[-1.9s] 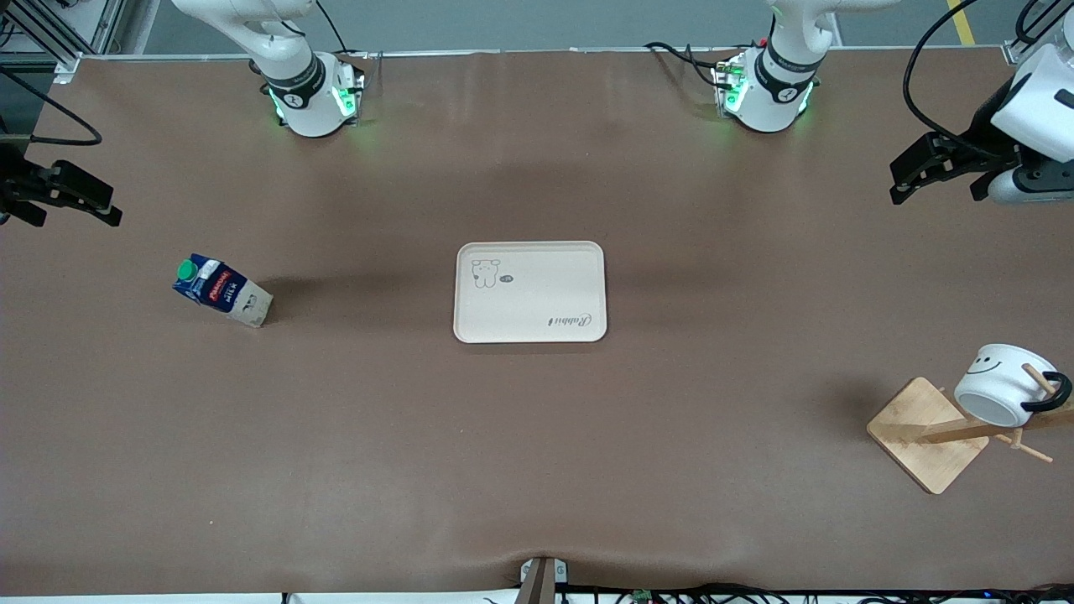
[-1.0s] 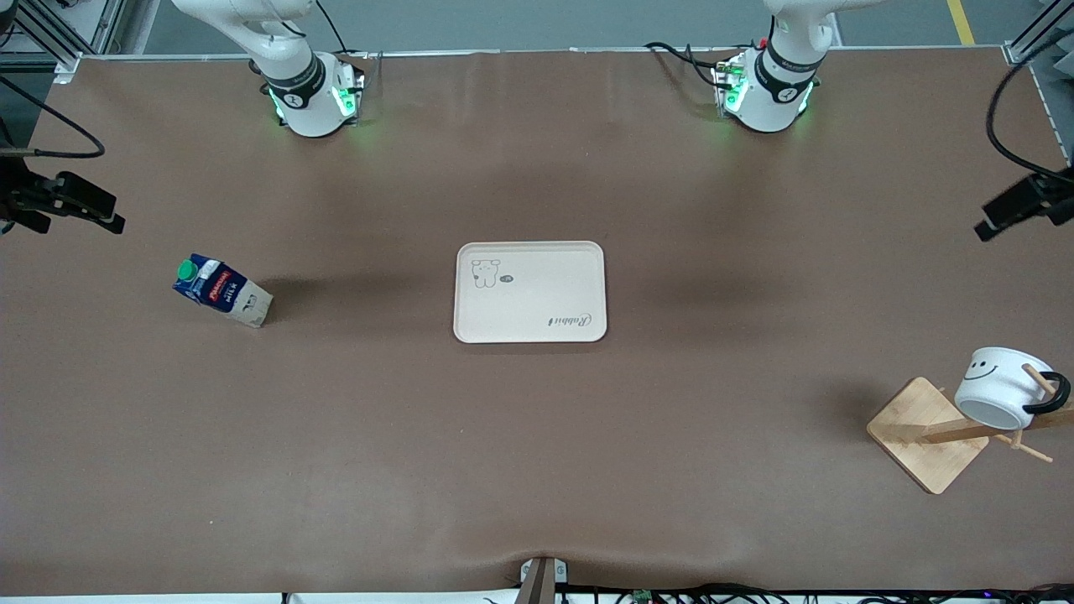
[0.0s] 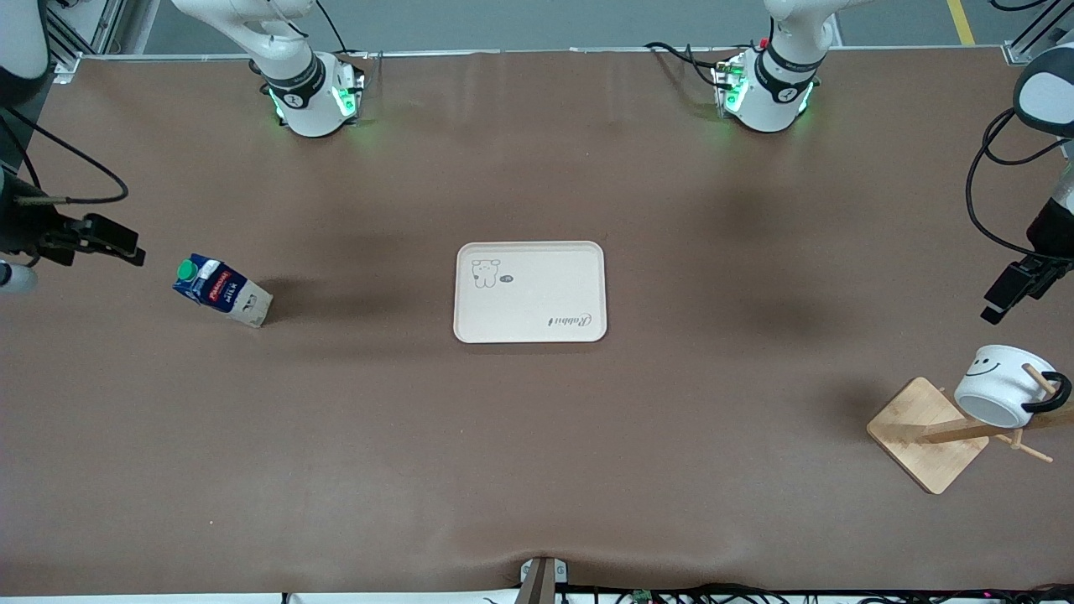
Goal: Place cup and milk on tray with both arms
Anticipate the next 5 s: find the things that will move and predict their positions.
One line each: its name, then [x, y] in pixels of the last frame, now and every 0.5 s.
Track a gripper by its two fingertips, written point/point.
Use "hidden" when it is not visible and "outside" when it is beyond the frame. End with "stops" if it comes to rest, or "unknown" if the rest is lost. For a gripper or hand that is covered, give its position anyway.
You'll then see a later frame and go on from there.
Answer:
blue and white milk carton: [223, 290] [223, 290] [223, 290] [223, 290] [223, 290] [223, 290] [223, 290] [225, 290] [207, 298] [191, 316] [196, 340]
white smiley cup: [1007, 386] [1007, 386] [1007, 386] [1007, 388] [1005, 394] [1002, 399] [1002, 398] [962, 388] [882, 360] [785, 330] [668, 300]
robot's left gripper: [990, 320]/[1028, 297] [990, 341]/[1033, 321] [985, 348]/[1029, 336] [984, 363]/[1023, 355] [981, 375]/[996, 372] [970, 377]/[975, 377] [966, 379]/[971, 379] [932, 364]/[937, 364] [860, 336]/[864, 335] [762, 314]/[766, 313] [637, 282]/[641, 280]
robot's right gripper: [75, 259]/[140, 259] [90, 282]/[152, 284] [86, 290]/[145, 294] [104, 303]/[159, 308] [139, 304]/[187, 312] [155, 273]/[201, 287] [173, 261]/[216, 279] [190, 263]/[215, 273] [175, 259]/[202, 270] [134, 284]/[163, 295] [160, 309]/[191, 318]

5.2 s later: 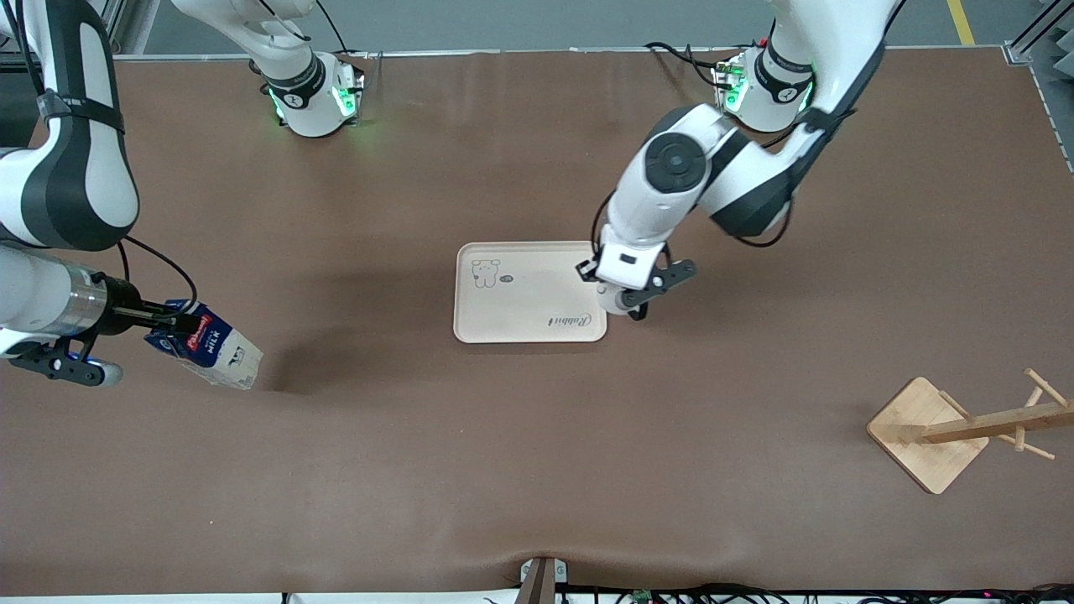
blue and white milk carton: [206, 346] [234, 339] [297, 295] [338, 282] [358, 277] [410, 275] [468, 272] [485, 272] stops
white smiley cup: [621, 290] [599, 284] [579, 275] stops
robot's left gripper: [598, 276]/[602, 274] [579, 279]/[582, 276] [560, 271]/[563, 269] [546, 268]/[551, 265] [534, 283]/[564, 264] [603, 333]/[649, 308] [744, 338]/[800, 318] [834, 286]/[905, 270] [865, 254]/[943, 245] [904, 217]/[980, 209] [904, 204]/[978, 196]
robot's right gripper: [166, 316]/[197, 324] [185, 314]/[217, 319] [258, 274]/[290, 278] [310, 256]/[342, 263] [323, 253]/[354, 260] [400, 251]/[430, 257] [461, 242]/[489, 246] [450, 240]/[496, 248] [420, 255]/[473, 266] [292, 302]/[344, 319] [142, 289]/[199, 293]

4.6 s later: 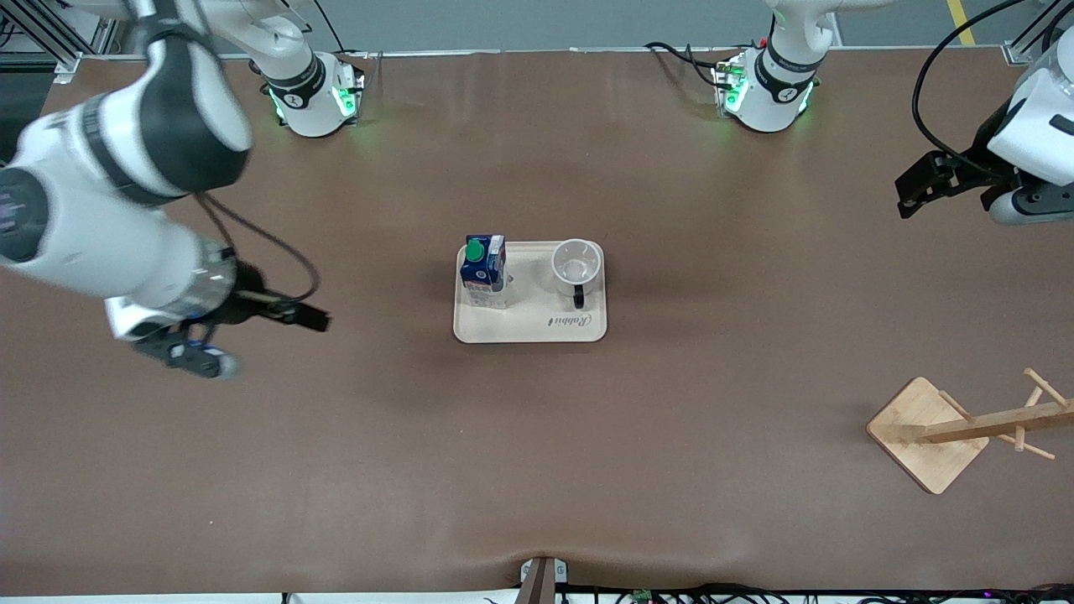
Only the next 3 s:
robot's left gripper: [903, 212]/[978, 205] [903, 204]/[977, 197] [901, 203]/[975, 196] [901, 201]/[974, 194] [889, 197]/[960, 193] stops
robot's right gripper: [266, 308]/[317, 324] [131, 275]/[189, 279] [97, 222]/[160, 228] [59, 222]/[125, 228] [34, 235]/[103, 236] stops

